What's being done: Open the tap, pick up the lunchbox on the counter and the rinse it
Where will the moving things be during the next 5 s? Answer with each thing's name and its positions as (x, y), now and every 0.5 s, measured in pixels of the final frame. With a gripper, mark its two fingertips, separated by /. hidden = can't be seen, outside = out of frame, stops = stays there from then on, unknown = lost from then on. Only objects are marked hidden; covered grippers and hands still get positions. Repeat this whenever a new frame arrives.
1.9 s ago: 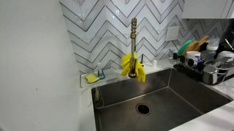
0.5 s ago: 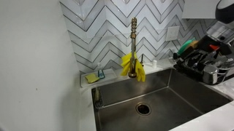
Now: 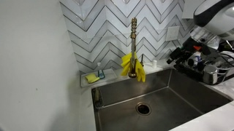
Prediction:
gripper: (176, 64)/(168, 64) (175, 62)/(167, 62) (164, 56)/(155, 56) (158, 55)/(149, 56) (154, 54)/(146, 55) (152, 54)/(144, 55) (151, 55)/(143, 55) (151, 55)/(142, 56) (151, 55)/(143, 56) stops

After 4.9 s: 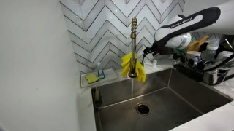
gripper: (152, 55)/(144, 56) (154, 56)/(145, 56) (164, 53)/(154, 52) (182, 49)/(172, 48) (216, 49)/(206, 48) (220, 50)/(209, 49) outside outside outside outside outside

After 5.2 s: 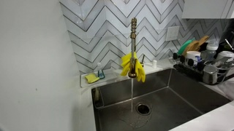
clear plastic lunchbox: hidden hidden hidden (229, 78) (220, 78) (209, 81) (194, 86) (178, 90) (164, 93) (156, 91) (150, 87)
gripper: outside outside outside outside outside (229, 81)/(229, 81) (216, 84)/(215, 84) (186, 91)/(185, 90) (174, 93)/(173, 93) (165, 92)/(164, 92) (160, 89)/(159, 89)

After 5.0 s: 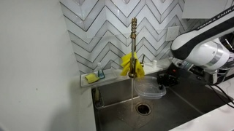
clear plastic lunchbox: (150, 87) (146, 87) (146, 88) (150, 89) (166, 91) (182, 84) (183, 75) (184, 67) (186, 61) (193, 64) (195, 67)
gripper: (160, 89)/(159, 89) (156, 89)/(155, 89) (156, 90)/(155, 90) (159, 91)/(158, 90) (174, 92)/(173, 92) (192, 78)/(191, 79) (189, 63)/(189, 64) (185, 52)/(185, 53) (185, 40)/(185, 41) (201, 50)/(200, 51) (204, 56)/(203, 57)

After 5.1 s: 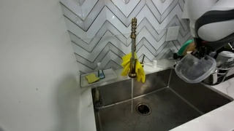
clear plastic lunchbox: (195, 68) (205, 68) (216, 69) hidden hidden (233, 90) hidden hidden hidden hidden hidden
gripper: (207, 58)/(205, 59) (227, 61)/(225, 61) outside/(233, 65) outside outside outside outside outside outside outside outside/(224, 52)

